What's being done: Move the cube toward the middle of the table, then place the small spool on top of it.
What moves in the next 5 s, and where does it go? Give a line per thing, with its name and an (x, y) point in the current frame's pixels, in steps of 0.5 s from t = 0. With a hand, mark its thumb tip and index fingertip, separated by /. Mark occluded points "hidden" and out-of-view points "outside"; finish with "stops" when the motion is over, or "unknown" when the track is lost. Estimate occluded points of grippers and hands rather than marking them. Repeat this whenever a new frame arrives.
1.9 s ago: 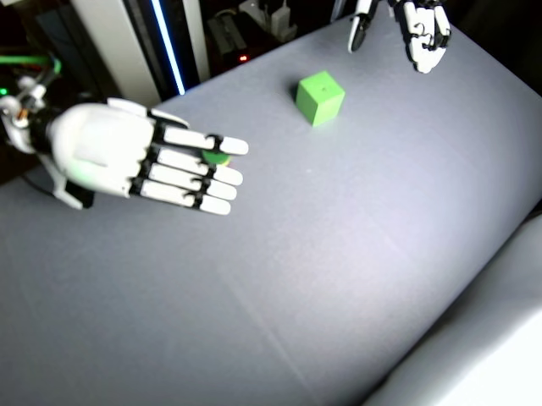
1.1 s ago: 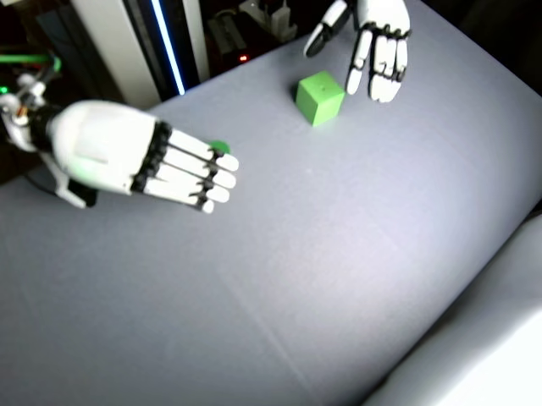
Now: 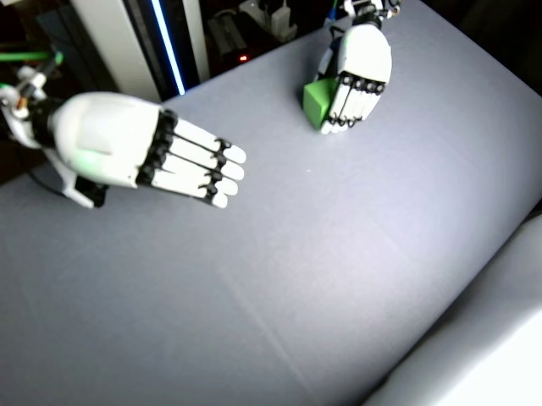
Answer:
green cube: (326, 103) (348, 120) (347, 141) (321, 162) (307, 173) (304, 176) stops
small green-topped striped spool: hidden hidden hidden hidden (217, 156) (217, 156) (217, 156) (217, 156) hidden (203, 159) (206, 163)
left robot hand: (191, 137)/(244, 157) (192, 137)/(242, 158) (194, 136)/(231, 157) (205, 118)/(237, 141) (214, 118)/(256, 145) (216, 119)/(258, 147) (217, 115)/(257, 135) (217, 114)/(255, 122) (213, 129)/(244, 138) (218, 140)/(246, 145) (222, 138)/(253, 145)
right robot hand: (317, 84)/(324, 132) (337, 99)/(349, 150) (337, 119)/(346, 174) (315, 140)/(320, 195) (297, 151)/(311, 212) (304, 152)/(325, 211) (322, 124)/(359, 170) (339, 74)/(393, 98) (341, 48)/(399, 58) (340, 38)/(401, 45) (339, 39)/(398, 48)

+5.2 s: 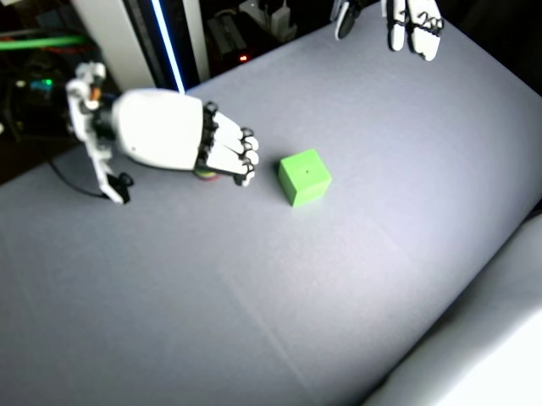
small green-topped striped spool: (207, 164) (207, 164) (207, 164) (207, 164) hidden hidden hidden hidden hidden (263, 168) (280, 167)
left robot hand: (224, 138)/(256, 145) (217, 135)/(248, 141) (212, 134)/(241, 139) (211, 142)/(236, 151) (207, 149)/(230, 163) (203, 150)/(227, 164) (202, 151)/(225, 166) (200, 152)/(219, 168) (227, 152)/(247, 167) (260, 152)/(283, 166) (277, 151)/(299, 165)
right robot hand: (339, 39)/(396, 49) (338, 39)/(395, 51) (338, 40)/(394, 52) (337, 40)/(393, 53) (335, 41)/(391, 55) (335, 41)/(390, 55) (335, 41)/(390, 56) (334, 42)/(389, 57) (334, 43)/(388, 59) stops

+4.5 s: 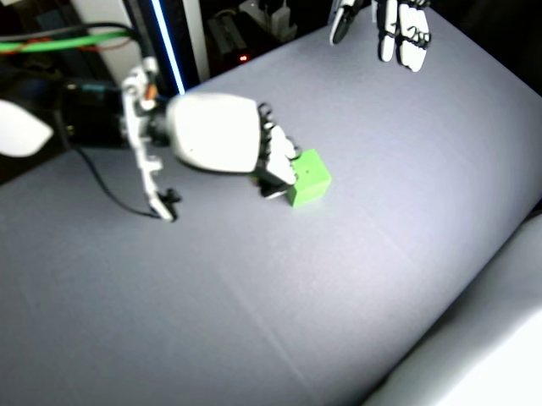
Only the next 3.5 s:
small green-topped striped spool: (263, 168) (280, 167) (297, 166) (310, 166) (315, 167) stops
left robot hand: (260, 152)/(283, 166) (277, 151)/(299, 165) (295, 150)/(316, 164) (307, 147)/(334, 160) (312, 141)/(360, 144) (293, 123)/(350, 120) (237, 89)/(301, 81) (182, 55)/(252, 41)

